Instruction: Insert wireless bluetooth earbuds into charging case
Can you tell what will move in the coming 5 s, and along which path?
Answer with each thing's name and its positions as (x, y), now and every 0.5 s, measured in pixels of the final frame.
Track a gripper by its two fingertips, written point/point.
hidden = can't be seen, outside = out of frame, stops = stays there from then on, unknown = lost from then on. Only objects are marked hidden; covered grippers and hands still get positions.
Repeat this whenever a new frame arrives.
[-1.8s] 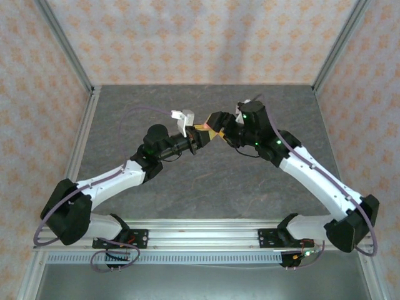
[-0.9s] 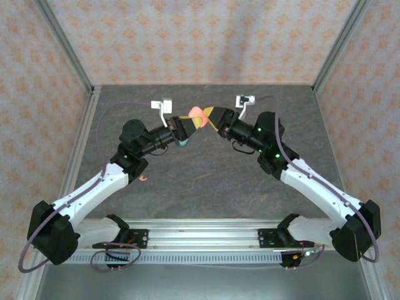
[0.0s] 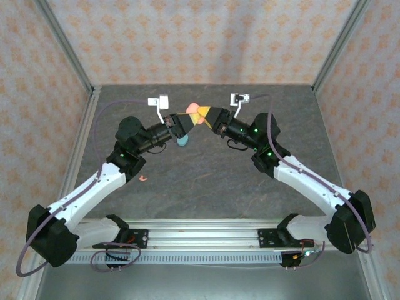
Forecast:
pink charging case: (195, 113) (198, 122) (197, 128) (195, 130) (194, 133) (191, 138) (182, 142) (172, 145) (165, 149) (164, 154) (164, 154)
robot's left gripper: (198, 114)/(199, 114) (182, 114)/(188, 119) (189, 130)/(192, 137) (190, 130)/(192, 135) (192, 132)/(193, 135) (189, 138)/(189, 140) (180, 144)/(181, 147) (168, 148)/(169, 151) (159, 153)/(161, 156) (160, 158)/(161, 161) (159, 158)/(161, 161)
robot's right gripper: (199, 112)/(200, 113) (201, 120)/(202, 120) (199, 126)/(200, 124) (196, 130)/(198, 128) (195, 130)/(197, 128) (194, 134)/(195, 132) (192, 133)/(197, 127) (201, 125)/(209, 124) (172, 132)/(179, 131) (158, 132)/(166, 130) (155, 135)/(163, 133)

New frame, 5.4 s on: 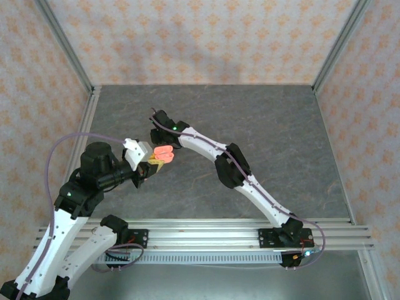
robot's right gripper: (153, 138)/(159, 136) (160, 142)/(163, 141) (178, 157)/(181, 156) (191, 159)/(197, 159) (168, 152)/(171, 152) (170, 158)/(172, 158) (183, 161)/(185, 161) (187, 169)/(189, 168) (177, 160)/(183, 157) (176, 166)/(182, 161) (179, 168)/(184, 163)

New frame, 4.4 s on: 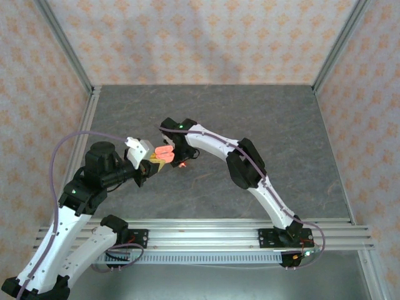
pink charging case: (164, 154) (165, 154) (165, 154) (165, 154) (167, 152) (169, 149) (171, 146) (172, 143) stops
robot's left gripper: (160, 158)/(162, 160) (161, 158)/(163, 160) (161, 158)/(163, 160) (161, 158)/(163, 160) (161, 158)/(163, 160) (165, 154)/(166, 156) (169, 148)/(171, 150) (168, 146)/(170, 148) stops
robot's right gripper: (175, 166)/(182, 160) (179, 167)/(184, 163) (178, 166)/(183, 162) (179, 166)/(183, 163) (187, 162)/(190, 160) (193, 134)/(197, 132) (185, 125)/(188, 124) (177, 128)/(180, 126) (175, 134)/(178, 132) (176, 137)/(178, 134) (173, 142)/(178, 137)

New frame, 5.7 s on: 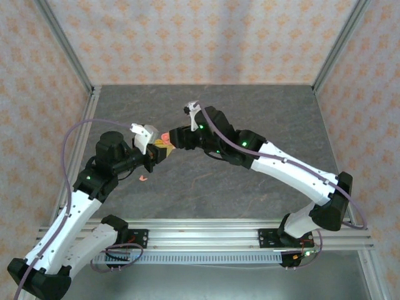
pink charging case: (171, 141) (169, 140) (168, 143) (165, 144) (158, 146) (152, 148) (151, 148) (151, 148) (152, 148) (155, 147) (158, 144)
pink earbud: (169, 141) (168, 142) (166, 145) (164, 147) (157, 149) (151, 150) (150, 151) (149, 151) (150, 151) (154, 150) (157, 147)
robot's left gripper: (167, 144)/(169, 146) (166, 143)/(168, 145) (164, 147)/(166, 149) (164, 149)/(166, 152) (153, 150)/(155, 153) (147, 154)/(150, 156) (147, 154)/(149, 156) (147, 154)/(149, 156) (148, 153)/(150, 156) (151, 152)/(153, 155) (155, 149)/(157, 151)
robot's right gripper: (170, 135)/(182, 129) (173, 137)/(176, 136) (170, 140)/(174, 138) (185, 130)/(190, 128) (176, 146)/(181, 146) (137, 167)/(144, 164) (138, 180)/(146, 174) (140, 180)/(146, 175) (164, 173)/(167, 171) (213, 170)/(217, 170) (209, 169)/(218, 170)

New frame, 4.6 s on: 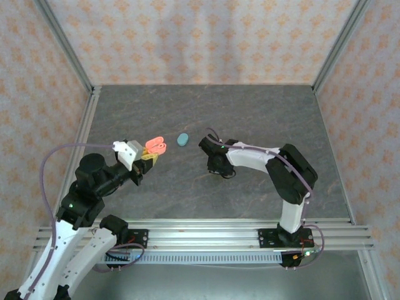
pink charging case: (156, 146) (158, 144) (158, 144) (159, 144) (159, 144) (160, 144) (161, 145) (163, 145) (165, 145) (170, 139) (178, 137)
pink earbud: (154, 149) (157, 147) (157, 148) (157, 148) (158, 148) (159, 148) (160, 148) (161, 148) (163, 148) (168, 142) (176, 140)
robot's left gripper: (152, 151)/(154, 153) (155, 149)/(157, 151) (155, 149)/(157, 151) (156, 149)/(158, 151) (156, 149)/(158, 151) (157, 149)/(159, 151) (157, 149)/(159, 151) (157, 149)/(159, 151) (162, 149)/(164, 151) (167, 143)/(169, 145) (175, 141)/(177, 143)
robot's right gripper: (214, 171)/(220, 171) (210, 166)/(219, 168) (222, 167)/(226, 168) (220, 174)/(224, 174) (215, 175)/(219, 175) (212, 164)/(220, 166) (211, 169)/(220, 170) (213, 171)/(219, 171) (214, 168)/(218, 168) (210, 141)/(214, 141) (195, 130)/(198, 130)

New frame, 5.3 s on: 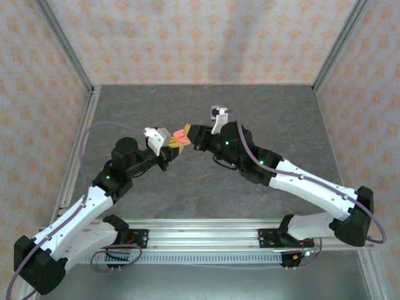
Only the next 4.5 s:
pink charging case: (182, 137) (182, 134) (182, 134) (182, 134) (181, 134) (182, 136) (184, 139) (186, 142) (187, 144) (189, 146)
robot's left gripper: (180, 141)/(182, 143) (180, 138)/(182, 140) (180, 138)/(182, 140) (179, 138)/(181, 140) (179, 138)/(181, 140) (179, 139)/(181, 141) (179, 140)/(181, 142) (184, 145)/(185, 147) stops
robot's right gripper: (187, 128)/(189, 127) (178, 132)/(180, 131) (178, 131)/(180, 131) (177, 132)/(181, 131) (176, 133)/(181, 131) (176, 134)/(183, 131) (179, 128)/(186, 126) (207, 114)/(214, 115) (188, 131)/(191, 131) (187, 131)/(189, 132)

